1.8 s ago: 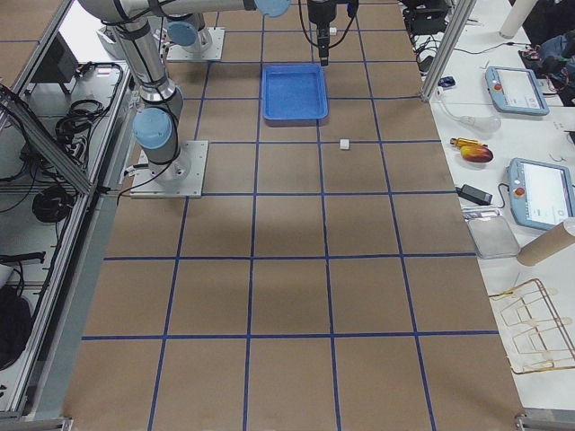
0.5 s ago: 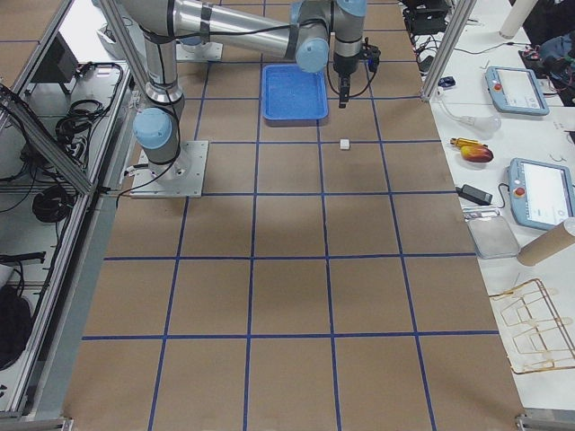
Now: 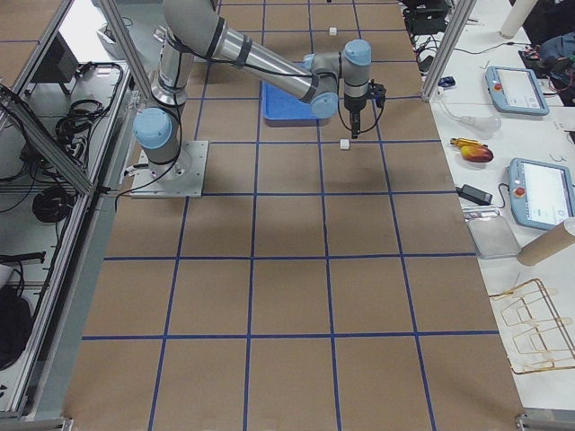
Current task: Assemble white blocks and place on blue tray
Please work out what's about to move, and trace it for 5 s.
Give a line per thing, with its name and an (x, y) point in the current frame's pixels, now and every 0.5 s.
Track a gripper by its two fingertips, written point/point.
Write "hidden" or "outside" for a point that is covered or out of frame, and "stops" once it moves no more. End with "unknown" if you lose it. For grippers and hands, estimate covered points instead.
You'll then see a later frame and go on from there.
white block: (332, 31) (332, 31) (332, 31) (332, 30) (332, 29) (327, 35) (315, 56) (303, 78) (294, 86) hidden hidden
robot's left gripper: outside/(328, 7) (335, 17)/(335, 27) (333, 28)/(333, 38) (331, 33)/(331, 37) (332, 31)/(332, 34) (328, 34)/(329, 37) (314, 53)/(315, 56) (301, 78)/(302, 82) (290, 88)/(291, 92) (289, 90)/(290, 95) (294, 82)/(296, 92)
robot's right gripper: (353, 121)/(354, 138) (349, 127)/(359, 142) (347, 127)/(368, 136) (343, 135)/(366, 140) (332, 141)/(354, 142) (329, 146)/(351, 147) (329, 145)/(349, 146) (334, 145)/(347, 146) (339, 143)/(347, 143) (331, 122)/(340, 121) (301, 98)/(310, 97)

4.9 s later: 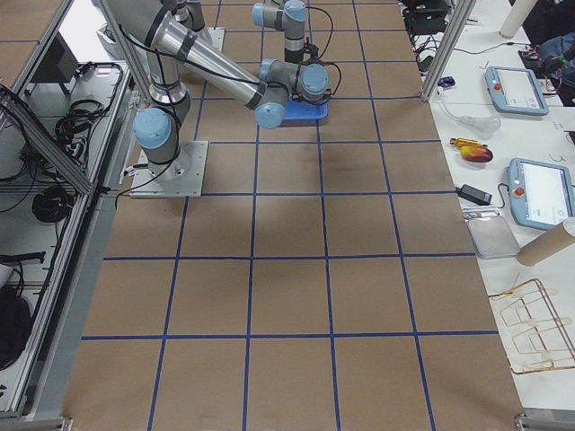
robot's right gripper: (305, 100)/(314, 99) (290, 94)/(299, 93) (287, 95)/(295, 94) (290, 98)/(298, 97) (290, 98)/(298, 98) (289, 98)/(297, 98) (288, 98)/(296, 99) (287, 98)/(295, 99) (286, 99)/(297, 99) (284, 97)/(304, 98) (298, 84)/(319, 87)

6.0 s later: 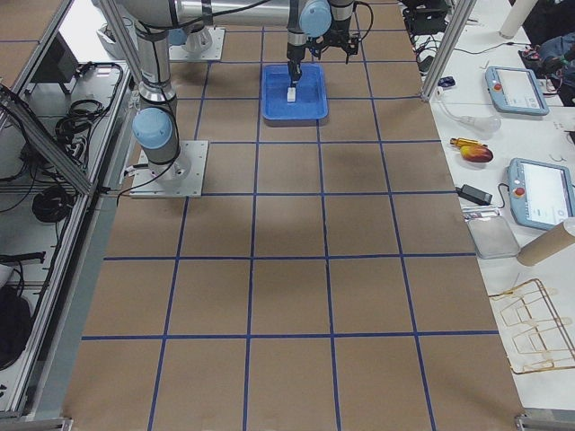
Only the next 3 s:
robot's left gripper: (293, 90)/(293, 90) (295, 87)/(295, 87) (307, 76)/(307, 76) (321, 49)/(322, 49) (326, 14)/(328, 20) outside outside
robot's right gripper: (321, 59)/(345, 63) (322, 53)/(344, 62) (323, 47)/(333, 64) (315, 43)/(321, 60) (311, 48)/(316, 64) (313, 54)/(317, 70) (313, 54)/(316, 70)

